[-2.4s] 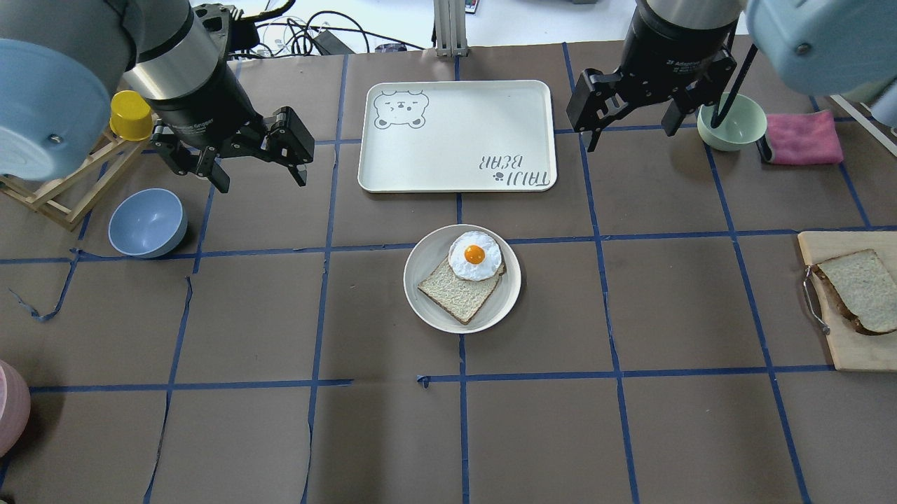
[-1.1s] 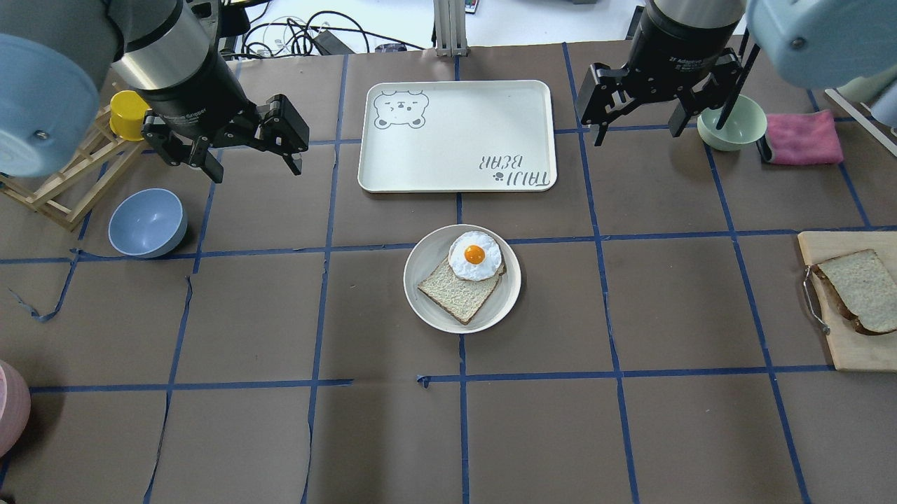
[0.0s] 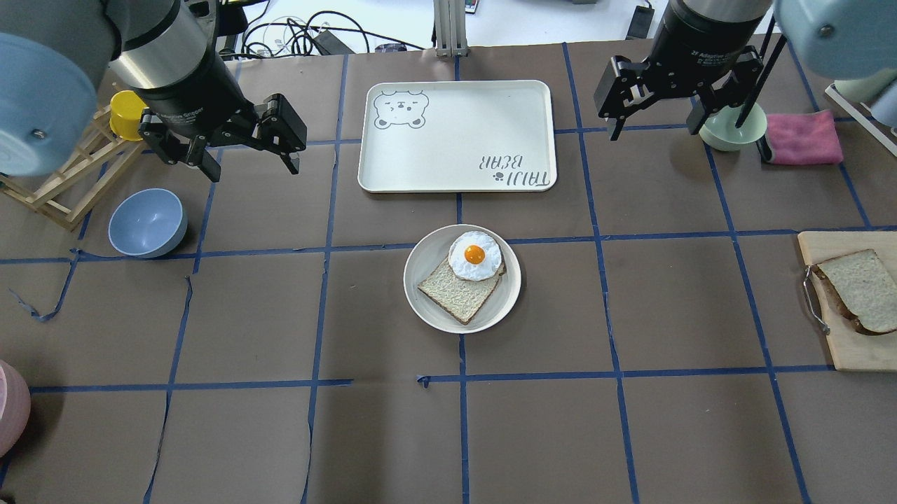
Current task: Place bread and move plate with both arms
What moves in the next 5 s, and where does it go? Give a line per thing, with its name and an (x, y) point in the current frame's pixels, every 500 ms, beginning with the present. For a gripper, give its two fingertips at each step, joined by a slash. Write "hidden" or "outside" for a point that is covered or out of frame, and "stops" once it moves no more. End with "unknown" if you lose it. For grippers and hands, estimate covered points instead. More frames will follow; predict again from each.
robot's right gripper: (614, 134)/(688, 129) (652, 126)/(724, 119) (774, 143)/(835, 139) (857, 195)/outside (872, 243)/outside (870, 271)/outside (870, 276)/outside (872, 281)/(893, 283) (878, 283)/(884, 284) (884, 281)/(887, 281) outside

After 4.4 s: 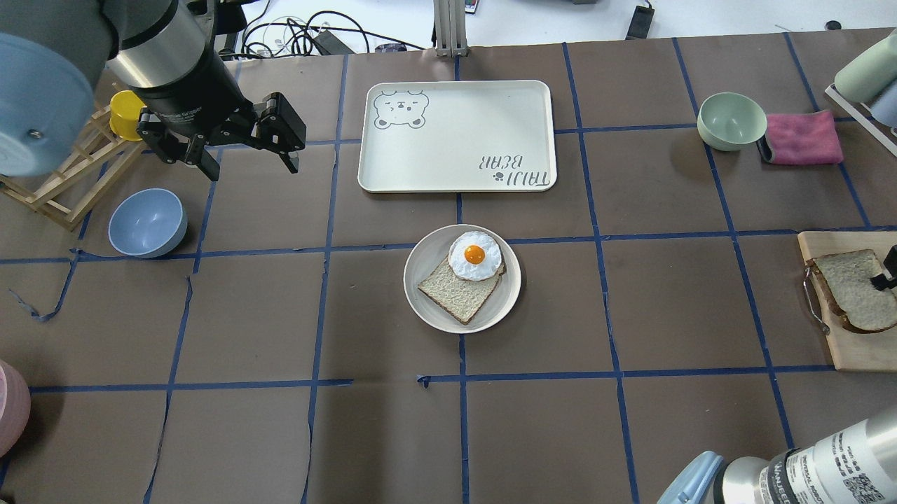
bread slice with dark crust: (856, 290) (864, 282) (791, 251) (706, 215) (601, 226) (493, 243) (453, 255) stops
robot's right gripper: (882, 282)/(885, 282) outside outside (756, 204)/(760, 204) (557, 200)/(561, 201) (483, 244)/(487, 246) (472, 261)/(474, 262) (473, 266)/(475, 267) (478, 229)/(497, 236) (530, 177)/(566, 178) (598, 136)/(662, 129)

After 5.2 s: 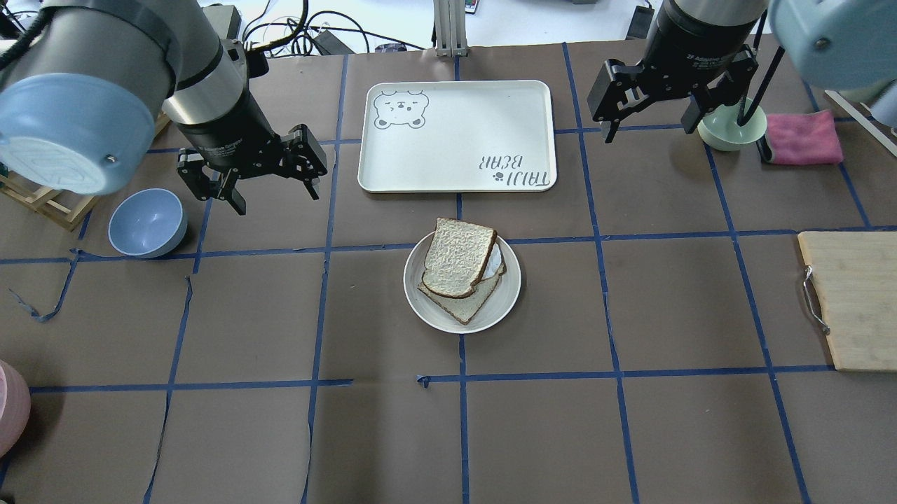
bread slice with dark crust: (458, 258) (458, 258) (458, 258) (458, 258) (457, 245) (451, 207) (446, 168) (442, 130) (440, 108) stops
round white plate: (461, 279) (461, 279) (461, 279) (461, 279) (460, 266) (455, 227) (451, 187) (448, 148) (448, 123) stops
pale bread slice: (461, 286) (461, 286) (461, 286) (461, 286) (460, 273) (455, 232) (451, 192) (448, 152) (448, 127) stops
fried egg: (475, 256) (475, 256) (475, 256) (475, 256) (473, 244) (467, 205) (460, 166) (457, 146) hidden hidden hidden
robot's left gripper: (247, 208)/(314, 193) (329, 284)/(381, 262) (371, 302)/(412, 278) (390, 299)/(418, 283) (404, 293)/(409, 290) (405, 276)/(407, 275) (402, 214)/(404, 213) (400, 166)/(402, 165) (405, 143)/(407, 142) (403, 147)/(409, 142) (374, 137)/(408, 111)
robot's right gripper: (608, 136)/(683, 128) (611, 136)/(686, 127) (611, 146)/(684, 136) (616, 146)/(690, 136) (618, 145)/(693, 134) (626, 143)/(702, 131) stops

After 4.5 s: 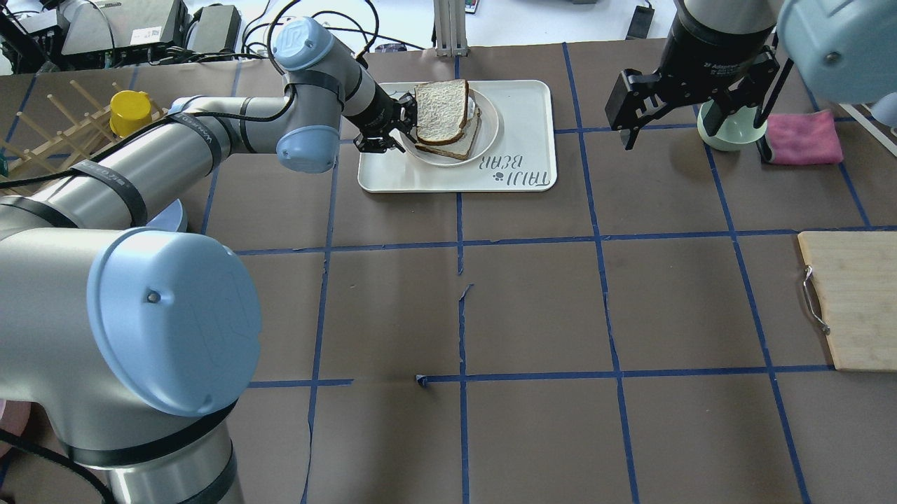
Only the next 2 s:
robot's left gripper: (402, 146)/(410, 139) (371, 137)/(407, 111) (308, 168)/(368, 150) (234, 191)/(304, 190) (214, 186)/(286, 185)

